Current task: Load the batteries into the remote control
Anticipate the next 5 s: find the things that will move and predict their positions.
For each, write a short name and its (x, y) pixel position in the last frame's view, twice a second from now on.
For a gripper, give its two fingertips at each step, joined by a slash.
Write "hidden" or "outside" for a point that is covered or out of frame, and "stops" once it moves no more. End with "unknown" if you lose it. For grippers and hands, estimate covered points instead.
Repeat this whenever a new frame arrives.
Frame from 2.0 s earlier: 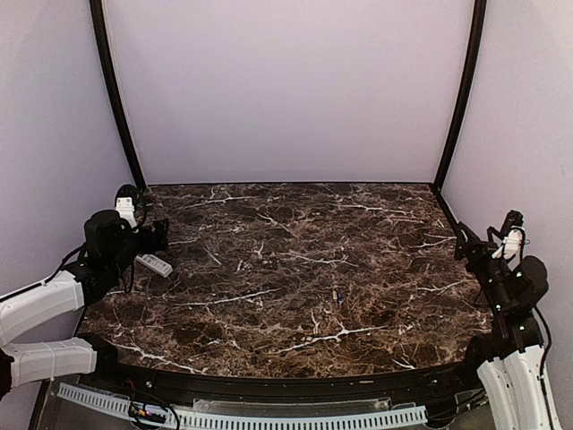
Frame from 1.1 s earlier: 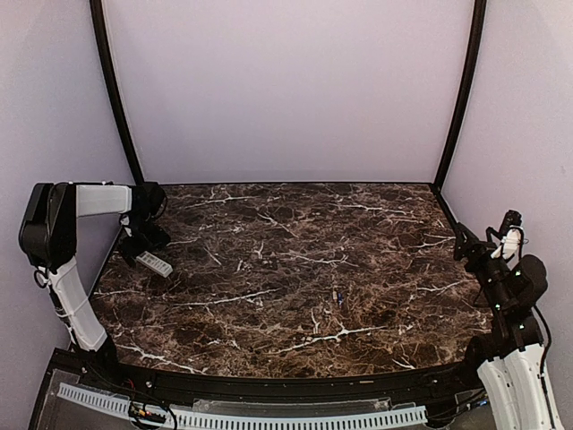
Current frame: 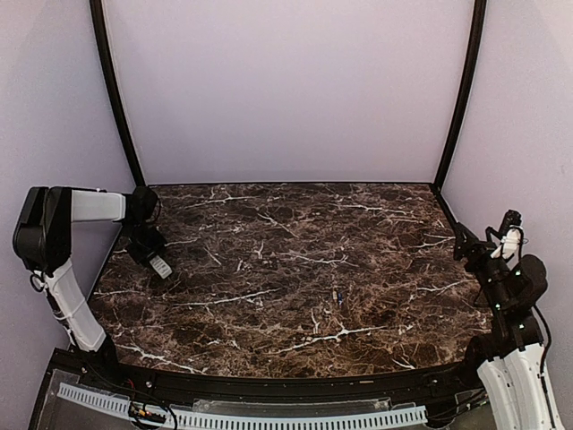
white remote control: (156, 262) (192, 164) (221, 151) (248, 154) (258, 169) (268, 184) (260, 202) (254, 207) (249, 198) (250, 183) (252, 185)
white battery cover: hidden hidden hidden hidden hidden hidden hidden hidden (277, 194) (278, 177) (280, 179)
robot's left gripper: (151, 265)/(159, 258) (188, 167)/(197, 163) (233, 144)/(238, 147) (250, 154)/(254, 161) (236, 152)/(249, 167) (212, 173)/(223, 194) (230, 188)/(243, 199) (240, 199)/(245, 203) (228, 194)/(231, 198) (224, 180)/(227, 184) (226, 181)/(228, 185)
robot's right gripper: (458, 224)/(487, 228) (419, 185)/(432, 183) (268, 178)/(268, 155) (244, 188)/(242, 180) (250, 184)/(254, 173) (281, 204)/(285, 186) (276, 218)/(277, 200) (275, 215)/(277, 197) (275, 213)/(292, 159) (303, 193)/(313, 163) (279, 186)/(279, 174)

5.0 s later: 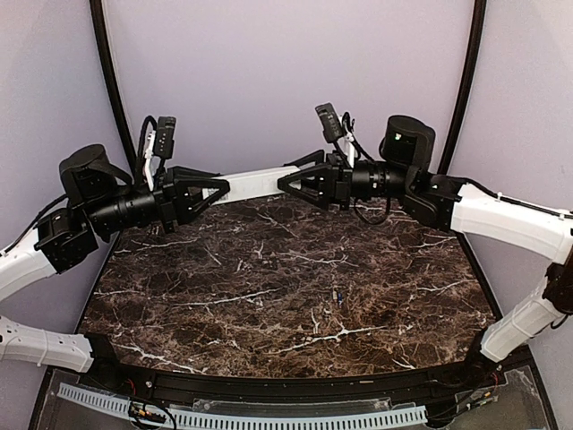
white remote control: (252, 185) (253, 186) (253, 189) (257, 197) (256, 201) (255, 202) (253, 202) (249, 201) stops
white battery cover: (280, 179) (283, 182) (281, 185) (283, 193) (282, 197) (281, 197) (278, 195) (272, 193) stops
robot's left gripper: (226, 180)/(228, 185) (225, 180)/(226, 185) (224, 176)/(235, 195) (216, 177)/(231, 218) (243, 191)/(250, 229) (245, 199)/(249, 217) (242, 200)/(247, 219) (236, 197)/(241, 216) stops
robot's right gripper: (278, 185)/(278, 174) (278, 183)/(277, 179) (276, 186)/(276, 183) (279, 192)/(280, 191) (277, 196)/(279, 195) (277, 198)/(280, 197) (266, 199)/(277, 195) (277, 198)/(285, 195) (287, 200)/(293, 196) (288, 194)/(293, 191) (281, 189)/(284, 187)

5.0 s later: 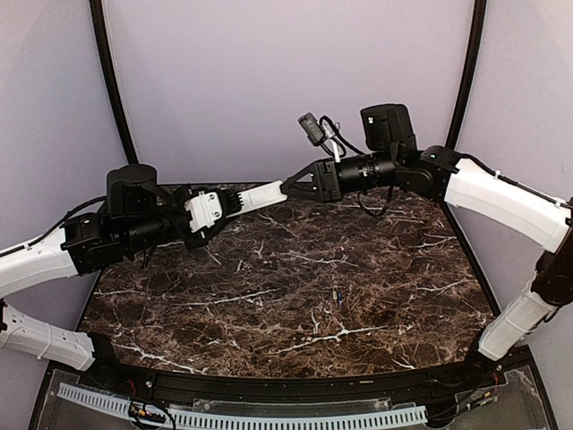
white remote control: (248, 201) (246, 202) (246, 207) (246, 212) (246, 213) (246, 213) (248, 211) (250, 211) (252, 214) stops
white battery cover: (269, 193) (268, 194) (268, 200) (268, 206) (268, 207) (268, 206) (273, 203) (277, 203) (277, 206) stops
robot's left gripper: (232, 198)/(238, 216) (232, 199)/(238, 217) (233, 204)/(238, 222) (231, 208)/(236, 226) (231, 209)/(236, 226) (232, 209)/(237, 226) (234, 209)/(239, 226) (232, 208)/(237, 225) (234, 215)/(239, 232) stops
robot's right gripper: (281, 190)/(284, 188) (277, 198)/(280, 196) (281, 203)/(284, 201) (289, 204)/(294, 201) (279, 202)/(294, 192) (251, 215)/(260, 211) (259, 214)/(261, 213) (276, 207)/(281, 204) (278, 207)/(286, 202) (285, 204)/(292, 202) (285, 206)/(290, 205)

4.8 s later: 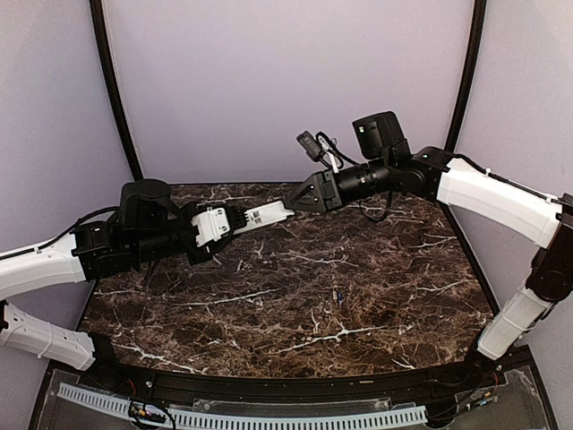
white remote control: (253, 218) (252, 219) (250, 220) (241, 223) (235, 228) (234, 229) (234, 229) (234, 230) (235, 230) (234, 240) (234, 251)
white battery cover: (278, 211) (277, 211) (276, 212) (310, 179) (370, 254) (383, 271) stops
gold battery: (335, 294) (335, 294) (335, 294) (335, 294) (335, 294) (335, 294) (335, 294) (335, 294) hidden hidden (311, 298)
robot's left gripper: (234, 217)/(239, 234) (234, 218)/(239, 234) (232, 219)/(237, 236) (225, 221)/(231, 237) (219, 228)/(226, 243) (218, 228)/(224, 243) (218, 229)/(225, 245) (220, 230)/(226, 246) (220, 232)/(226, 247) (220, 232)/(227, 247) (223, 245)/(227, 261)
robot's right gripper: (285, 205)/(291, 204) (284, 210)/(286, 210) (283, 213)/(283, 213) (313, 176)/(313, 176) (373, 268)/(373, 268) (375, 280)/(382, 274) (344, 268)/(356, 263) (331, 287)/(340, 285) (334, 303)/(342, 301) (339, 303)/(345, 302) (341, 302)/(343, 301)

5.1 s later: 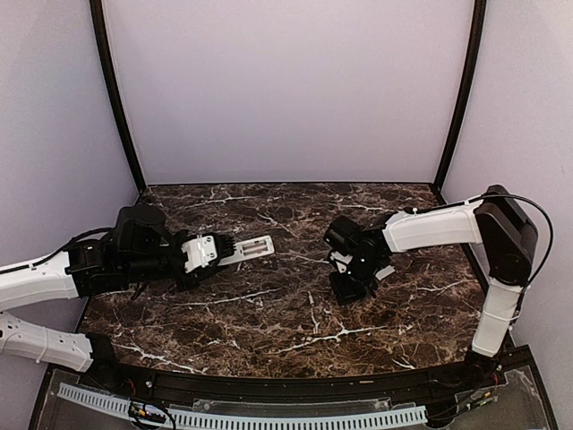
white remote control: (234, 253) (247, 305) (252, 311) (248, 316) stops
gold battery: (311, 298) (296, 302) (287, 304) (282, 305) stops
blue battery: hidden hidden hidden (326, 295) (315, 278) (303, 254) (301, 257) (278, 230) (271, 253) (264, 277) (259, 255)
robot's left gripper: (224, 250)/(228, 267) (235, 304)/(234, 317) (238, 311)/(236, 326) (237, 304)/(235, 328) (234, 265)/(238, 293) (198, 233)/(215, 249) (182, 217)/(204, 225) (184, 208)/(207, 208) (179, 224)/(202, 228) (169, 238)/(191, 238) (182, 224)/(201, 229)
robot's right gripper: (341, 301)/(343, 301) (339, 300)/(341, 299) (333, 298)/(335, 298) (329, 296)/(331, 295) (319, 281)/(320, 280) (305, 258)/(306, 256) (303, 258)/(303, 255) (283, 234)/(283, 232) (270, 261)/(271, 259) (268, 282)/(268, 280) (263, 260)/(263, 258)

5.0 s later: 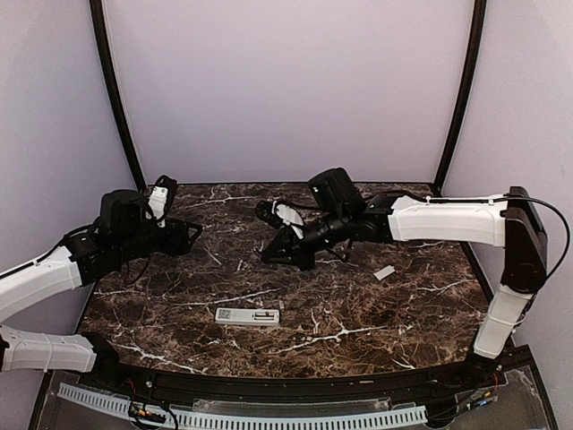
blue battery: (259, 254) (241, 271) (254, 299) (259, 312) (261, 315) stops
robot's left gripper: (182, 224)/(201, 229) (173, 235)/(193, 239) (175, 248)/(195, 251) (178, 252)/(198, 255) (179, 253)/(199, 256) (181, 252)/(200, 256) (180, 251)/(199, 254) (180, 251)/(199, 254) (180, 251)/(199, 254) (189, 245)/(205, 255) (213, 290)/(216, 319)
robot's right gripper: (263, 260)/(263, 259) (245, 276)/(245, 274) (256, 305)/(257, 303) (263, 315)/(263, 314) (267, 318)/(267, 316) (266, 317)/(266, 315) (268, 318)/(268, 316) (270, 320)/(270, 318) (270, 321)/(269, 317) (273, 320)/(273, 313) (273, 272)/(278, 265)

